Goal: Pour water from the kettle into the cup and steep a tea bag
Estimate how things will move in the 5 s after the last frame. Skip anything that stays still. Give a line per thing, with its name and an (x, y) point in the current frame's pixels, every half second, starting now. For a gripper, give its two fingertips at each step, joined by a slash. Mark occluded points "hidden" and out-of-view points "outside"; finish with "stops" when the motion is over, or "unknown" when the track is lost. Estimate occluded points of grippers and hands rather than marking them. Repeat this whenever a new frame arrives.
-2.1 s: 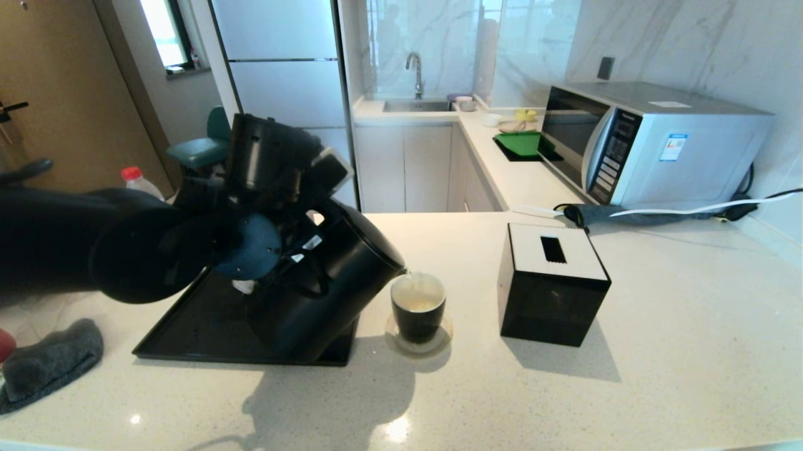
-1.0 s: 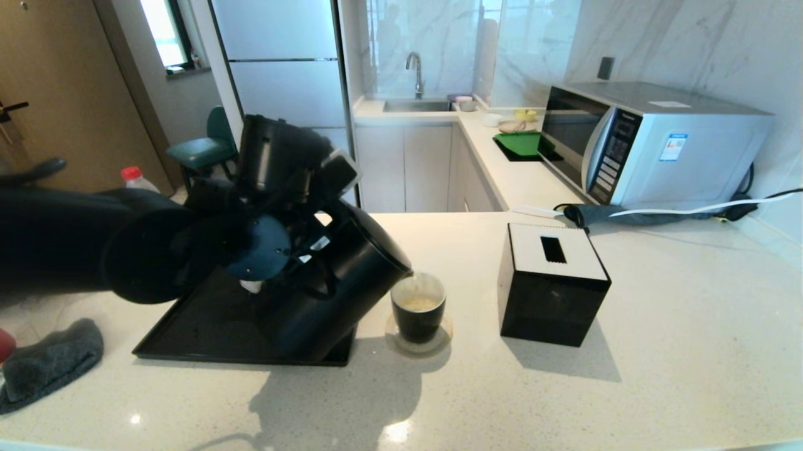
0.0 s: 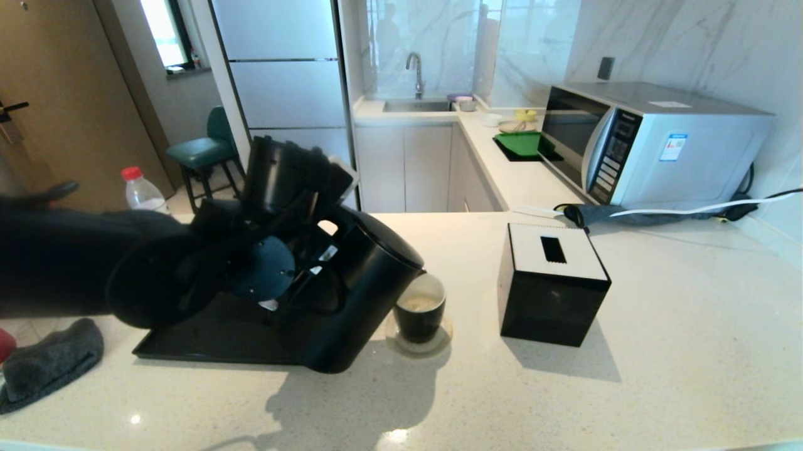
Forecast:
black electric kettle: (349, 288) (340, 274) (295, 244) (222, 226) (165, 231) (144, 234) (178, 248) (193, 258) (205, 263) stops
robot's left gripper: (294, 213)/(307, 223) (282, 204)/(297, 213) (222, 178)/(242, 184) (104, 166)/(130, 167) (54, 203)/(80, 200) (33, 213)/(56, 208) (94, 232)/(113, 228) (126, 242)/(142, 239) (136, 247)/(152, 244) (141, 249)/(156, 246) (130, 253)/(168, 246)

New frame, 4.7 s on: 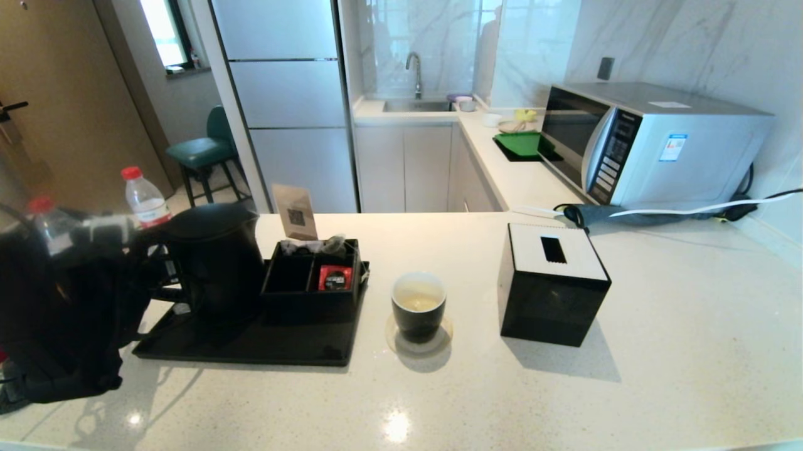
robot's left gripper: (140, 251)/(159, 247) (124, 255)/(172, 246) (112, 266)/(174, 255) (87, 290)/(161, 275) (96, 298)/(131, 292) (126, 265)/(128, 265) (186, 216)/(188, 216) (289, 182)/(291, 183) (356, 162)/(358, 162) (368, 191)/(369, 190) (323, 208)/(325, 208)

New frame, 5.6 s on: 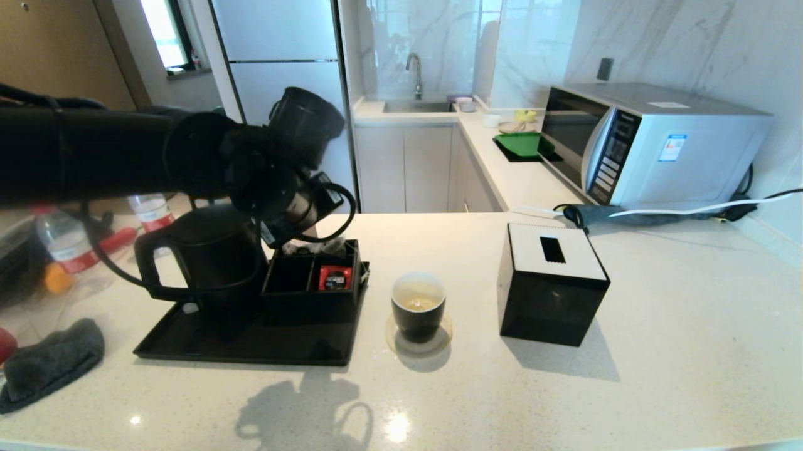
robot's left gripper: (308, 217)/(309, 216) (300, 237)/(334, 218) (304, 242)/(352, 217) (301, 247)/(353, 220) (303, 248)/(358, 230) (305, 248)/(359, 236) (303, 248)/(356, 237) (308, 244)/(360, 234) (326, 243)/(347, 239) (333, 241)/(334, 241) (330, 231)/(331, 231)

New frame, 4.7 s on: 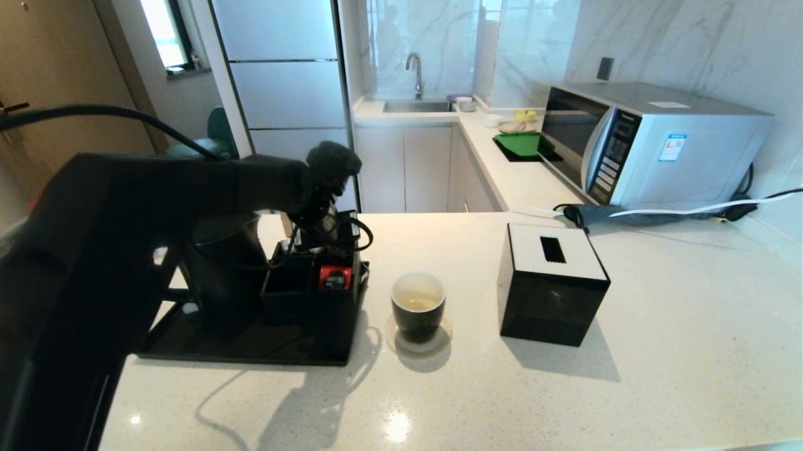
pyramid tea bag with string and tag: (334, 246) (335, 236) (344, 225) (352, 214) (357, 204) (360, 194) (363, 185) (366, 177) (366, 170) (368, 166) (376, 164)
robot's left gripper: (331, 239)/(332, 239) (329, 227)/(331, 227) (340, 214)/(341, 214) (348, 203)/(349, 202) (355, 191)/(356, 191) (355, 183)/(357, 182) (359, 173)/(361, 172) (368, 164)/(370, 163) (361, 156)/(363, 155) (366, 155)/(367, 154) (372, 149)/(374, 148)
robot's right gripper: outside outside outside outside outside outside outside outside outside outside (752, 259)/(753, 258)

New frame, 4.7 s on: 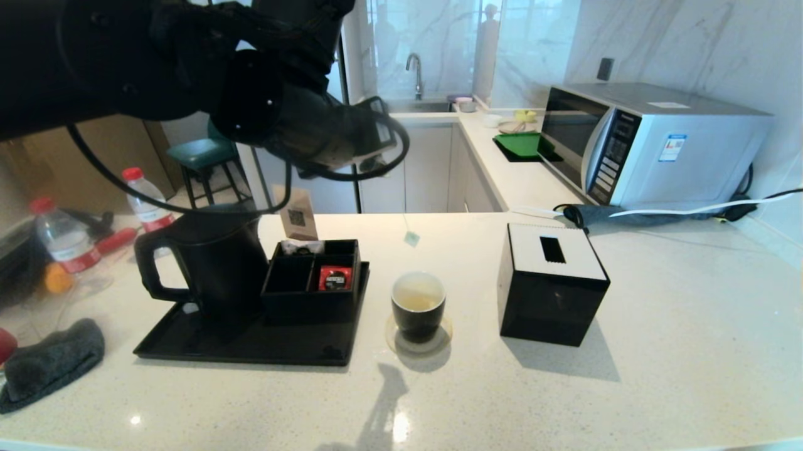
pyramid tea bag with string and tag: (371, 164) (380, 164) (384, 170) (388, 166) (391, 164) (395, 166) (399, 167) (400, 168) (396, 185) (389, 207) (387, 218)
robot's left gripper: (368, 152)/(369, 151) (376, 152)/(378, 151) (381, 157)/(383, 156) (384, 150)/(386, 150) (390, 149)/(392, 148) (397, 150)/(399, 149) (397, 150)/(399, 150) (398, 152)/(400, 151) (393, 166)/(395, 166) (385, 187)/(387, 187) (378, 201)/(380, 200)
robot's right gripper: outside (657, 213)/(663, 205) (510, 210)/(534, 180) (425, 236)/(458, 197) (378, 244)/(416, 204) (372, 250)/(410, 211) (380, 242)/(402, 220) (393, 226)/(393, 225) (399, 211)/(400, 210) (410, 181)/(410, 181) (410, 161)/(410, 161)

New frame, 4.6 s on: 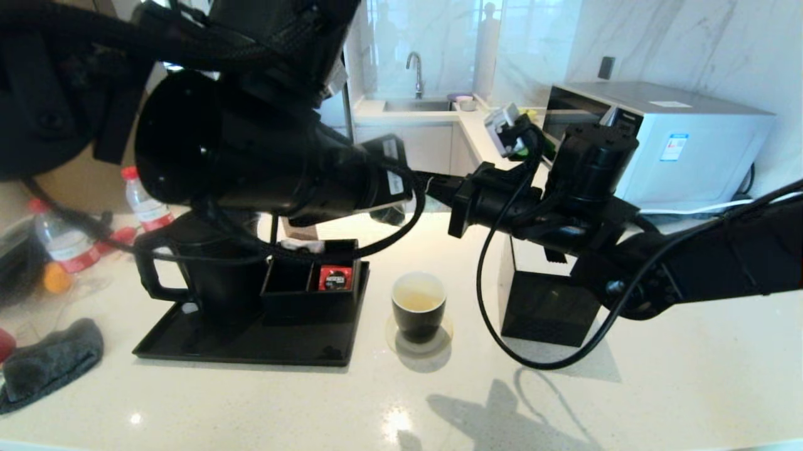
pyramid tea bag with string and tag: (388, 212) (387, 219) (387, 227) (408, 232) (434, 243) (412, 253) (445, 235) (417, 247) (425, 247) (422, 248) (409, 251)
robot's left gripper: (384, 193)/(386, 192) (376, 202)/(378, 201) (373, 203)/(375, 203) (360, 207)/(392, 197) (323, 233)/(385, 217) (316, 243)/(378, 227) (330, 233)/(333, 232) (300, 198)/(302, 197) (273, 215)/(275, 215) (205, 325)/(206, 325) (147, 364)/(149, 364)
robot's right gripper: (411, 175)/(411, 175) (409, 160)/(410, 160) (409, 154)/(410, 153) (409, 153)/(410, 153) (421, 150)/(421, 150) (422, 151)/(423, 151) (425, 149)/(426, 149) (425, 149)/(426, 148) (425, 151)/(426, 151) (425, 146)/(425, 146) (427, 143)/(428, 143)

